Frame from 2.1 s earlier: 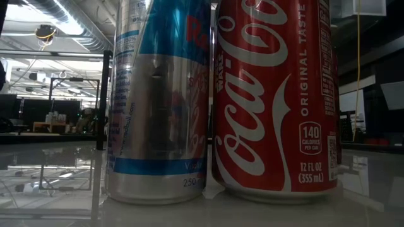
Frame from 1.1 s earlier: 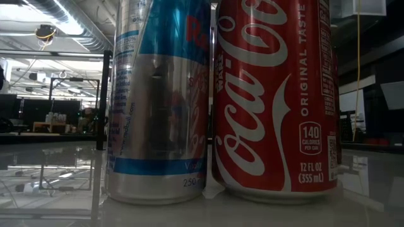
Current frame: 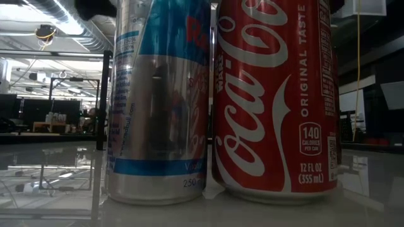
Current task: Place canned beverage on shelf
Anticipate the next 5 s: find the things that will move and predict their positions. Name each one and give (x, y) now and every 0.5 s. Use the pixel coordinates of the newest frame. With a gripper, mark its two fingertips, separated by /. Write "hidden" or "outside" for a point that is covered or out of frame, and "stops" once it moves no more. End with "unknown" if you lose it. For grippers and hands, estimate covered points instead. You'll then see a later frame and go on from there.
left gripper: (129, 19)/(134, 3) (149, 20)/(159, 6) (151, 24)/(164, 9) (148, 31)/(164, 17) (148, 34)/(164, 20) stops
right gripper: (294, 6)/(300, 22) (253, 11)/(259, 26) (228, 17)/(234, 33) (215, 23)/(220, 39) (203, 26)/(206, 43) (199, 26)/(202, 44) stops

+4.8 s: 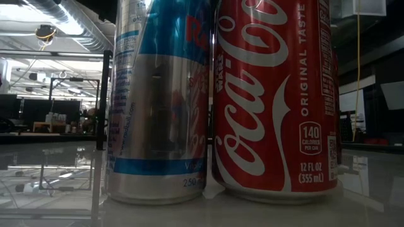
right gripper: (196, 26)/(199, 44) (196, 26)/(199, 44) (196, 26)/(199, 44) (196, 26)/(199, 44) (196, 26)/(199, 44) (214, 22)/(220, 39) (233, 18)/(241, 34) (264, 13)/(287, 27) (271, 15)/(311, 27) (271, 18)/(319, 30) (271, 17)/(318, 29)

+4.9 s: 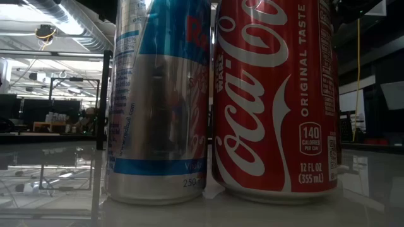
left gripper: (148, 35)/(164, 22) (146, 33)/(162, 20) (141, 24)/(157, 13) (136, 13)/(151, 3) outside outside outside outside outside (129, 22)/(189, 13) (131, 26)/(193, 16)
right gripper: (271, 18)/(319, 30) (269, 15)/(315, 25) (267, 9)/(309, 17) (265, 3)/(303, 9) outside outside outside outside outside outside outside

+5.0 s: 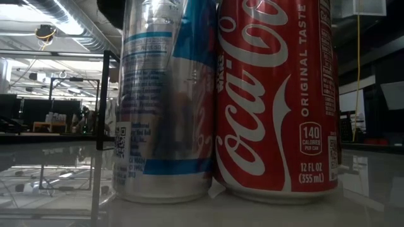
silver and blue Red Bull can: (167, 93) (167, 93) (167, 93) (168, 88) (169, 82) (170, 77) hidden hidden hidden (182, 37) (182, 38)
red Coca-Cola can: (275, 96) (275, 96) (275, 96) (276, 96) (277, 96) (278, 96) (292, 97) (300, 97) stops
left gripper: (131, 26)/(193, 16) (131, 22)/(193, 14) (131, 26)/(193, 16) (132, 23)/(194, 12) (133, 19)/(195, 7) (134, 16)/(196, 3) outside outside outside (166, 28)/(193, 23) (166, 28)/(192, 24)

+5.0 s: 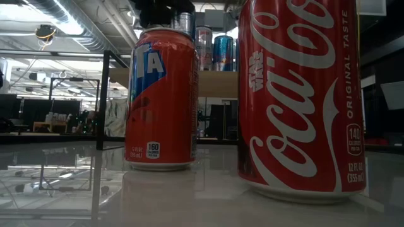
left gripper: (166, 28)/(192, 24) (166, 29)/(192, 25) (165, 30)/(191, 25) (164, 30)/(190, 22) (162, 30)/(189, 19) (159, 28)/(190, 15) (150, 19)/(185, 7) outside (145, 23)/(148, 6) (142, 39)/(151, 22) (147, 50)/(160, 33)
right gripper: (210, 1)/(226, 9) (210, 1)/(226, 9) (210, 1)/(226, 9) (210, 1)/(226, 9) (210, 1)/(226, 9) (210, 1)/(226, 9) (210, 1)/(226, 9) (211, 1)/(227, 9) (211, 1)/(228, 13) (202, 20)/(213, 36) (195, 33)/(200, 50)

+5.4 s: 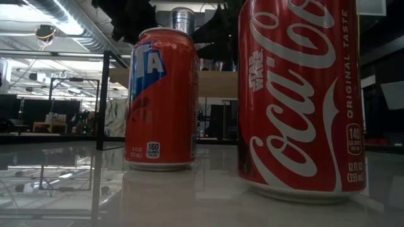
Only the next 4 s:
right gripper: (191, 36)/(195, 54) (190, 28)/(193, 47) (190, 28)/(193, 45) (189, 30)/(193, 45) (189, 32)/(193, 45) (190, 24)/(192, 40) (196, 18)/(195, 36) (196, 19)/(195, 36) (191, 21)/(192, 36)

